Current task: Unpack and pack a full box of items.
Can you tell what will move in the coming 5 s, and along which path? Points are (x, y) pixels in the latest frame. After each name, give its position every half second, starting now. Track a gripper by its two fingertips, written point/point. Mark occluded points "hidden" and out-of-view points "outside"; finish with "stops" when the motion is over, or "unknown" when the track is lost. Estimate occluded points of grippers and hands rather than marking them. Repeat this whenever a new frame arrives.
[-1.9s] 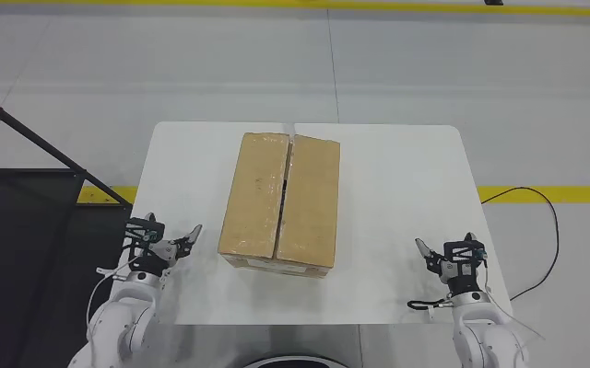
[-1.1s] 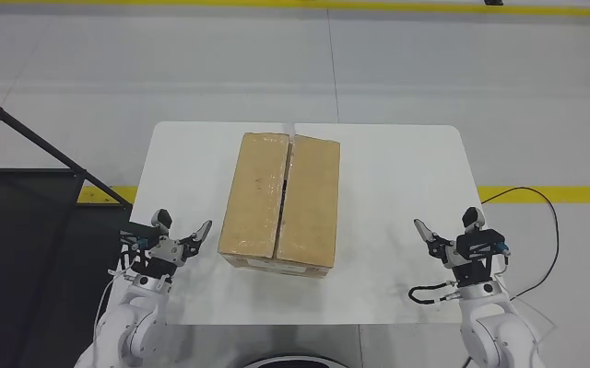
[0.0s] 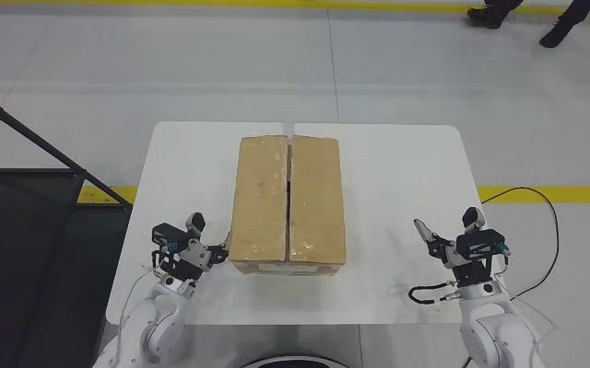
cardboard box: (289, 205) (299, 206) (304, 206) (306, 206) (310, 203) (315, 201) (318, 198) (319, 198) (324, 193) (329, 189) (329, 189)
robot's left gripper: (195, 213)/(242, 233) (213, 214)/(258, 242) (220, 218)/(263, 250) (224, 224)/(262, 266) (239, 221)/(277, 263) (255, 219)/(293, 261) (269, 219)/(308, 261) (264, 220)/(302, 261) (273, 214)/(315, 251) (276, 210)/(320, 245) (180, 169)/(231, 185)
robot's right gripper: (411, 221)/(473, 208) (411, 221)/(473, 208) (411, 221)/(473, 208) (411, 221)/(473, 208) (411, 221)/(473, 208) (418, 220)/(482, 209) (415, 233)/(478, 214) (392, 247)/(449, 217) (404, 247)/(463, 222) (410, 244)/(470, 222) (409, 233)/(470, 213)

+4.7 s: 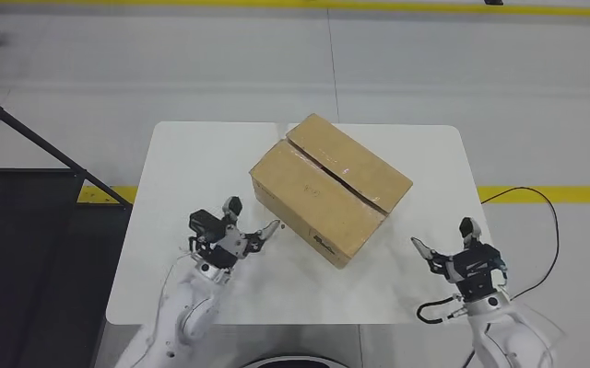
cardboard box: (329, 189) (329, 189) (330, 191) (332, 195) (333, 199) (334, 201) (334, 201) (339, 207) (339, 208) (332, 209) (328, 210)
robot's left gripper: (233, 197)/(280, 224) (183, 152)/(233, 168) (219, 142)/(263, 167) (220, 151)/(261, 181) (221, 165)/(261, 201) (207, 165)/(252, 194) (223, 177)/(265, 210) (236, 193)/(276, 232) (198, 190)/(242, 218) (172, 193)/(221, 214) (194, 165)/(242, 191)
robot's right gripper: (408, 241)/(468, 218) (415, 232)/(477, 214) (429, 236)/(493, 224) (418, 215)/(477, 210) (419, 202)/(476, 202) (416, 197)/(474, 196) (415, 191)/(471, 192) (406, 187)/(457, 183) (394, 183)/(443, 174) (378, 180)/(424, 168) (412, 181)/(465, 175)

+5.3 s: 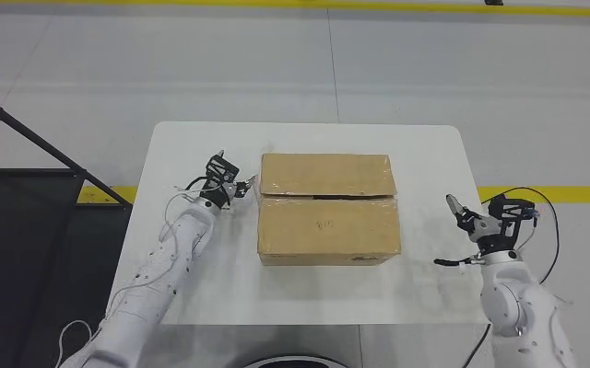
robot's left gripper: (216, 150)/(259, 177) (230, 139)/(273, 164) (196, 140)/(245, 159) (154, 176)/(210, 191) (157, 192)/(209, 211) (161, 204)/(214, 229) (132, 211)/(195, 235) (134, 209)/(196, 231) (135, 205)/(188, 222) (141, 208)/(191, 226) (167, 208)/(214, 242)
robot's right gripper: (443, 196)/(500, 196) (452, 202)/(509, 204) (437, 196)/(491, 195) (418, 190)/(470, 184) (414, 188)/(467, 181) (421, 185)/(468, 174) (425, 187)/(448, 173) (419, 192)/(434, 180) (413, 199)/(404, 198) (424, 201)/(395, 202) (459, 239)/(394, 232)

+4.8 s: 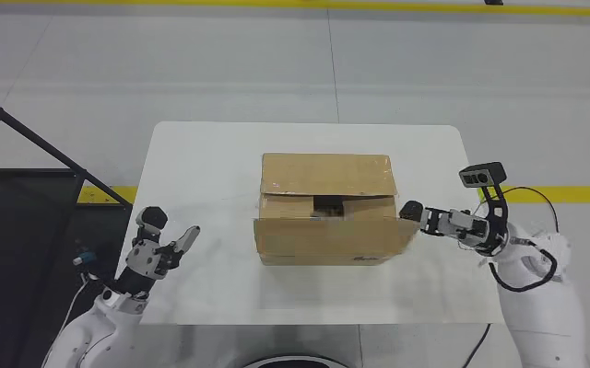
robot's left gripper: (151, 207)/(199, 231) (199, 222)/(241, 270) (221, 233)/(260, 283) (220, 232)/(259, 280) (224, 232)/(263, 281) (225, 233)/(263, 282) (222, 233)/(260, 281) (222, 236)/(260, 285) (199, 223)/(244, 265) (173, 221)/(218, 251) (164, 224)/(209, 250)
robot's right gripper: (453, 215)/(398, 212) (428, 276)/(382, 261) (433, 253)/(387, 244) (452, 195)/(399, 208) (401, 178)/(374, 209) (407, 153)/(373, 187) (400, 100)/(370, 137) (373, 101)/(368, 138) (367, 112)/(350, 145) (311, 174)/(318, 201) (302, 151)/(299, 183)

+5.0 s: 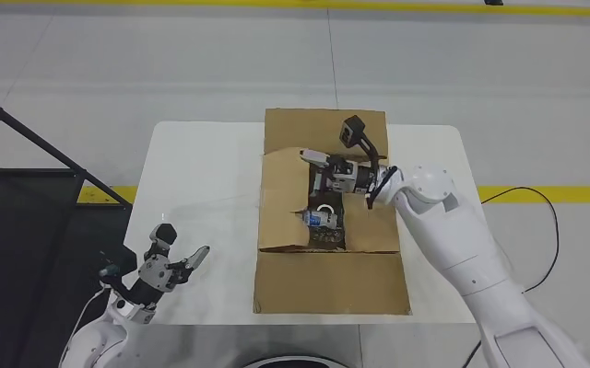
robot's left gripper: (164, 224)/(209, 250) (133, 232)/(178, 250) (99, 253)/(143, 263) (101, 250)/(145, 262) (78, 229)/(129, 252) (133, 182)/(186, 233) (280, 163)/(328, 217) (306, 165)/(353, 209) (340, 198)/(381, 217) (335, 205)/(377, 209) (337, 212)/(377, 214)
robot's right gripper: (302, 151)/(299, 183) (249, 159)/(257, 184) (208, 168)/(228, 189) (209, 163)/(229, 187) (243, 152)/(247, 176) (351, 191)/(331, 184) (473, 208)/(433, 197) (487, 204)/(445, 197) stops

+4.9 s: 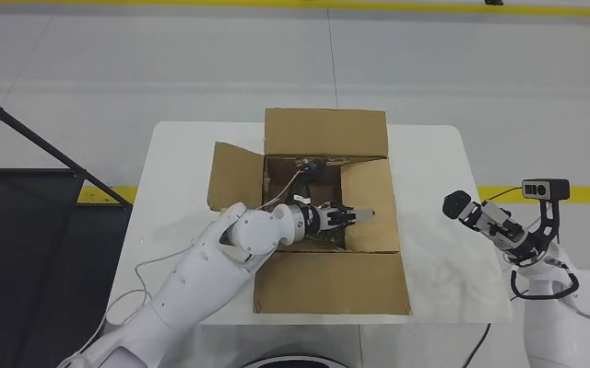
robot's left gripper: (335, 211)/(375, 213) (346, 215)/(385, 215) (352, 207)/(391, 209) (377, 193)/(425, 206) (402, 192)/(456, 208) (415, 203)/(469, 218) (412, 206)/(466, 218) (416, 166)/(478, 184) (299, 149)/(349, 170) (210, 162)/(239, 176) (210, 161)/(240, 175)
robot's right gripper: (487, 204)/(445, 197) (487, 204)/(445, 197) (487, 204)/(445, 197) (487, 204)/(445, 197) (542, 216)/(495, 208) (563, 228)/(515, 220) (554, 228)/(508, 222) (566, 215)/(503, 209) (510, 181)/(458, 187) (459, 174)/(434, 193) (424, 182)/(409, 204)

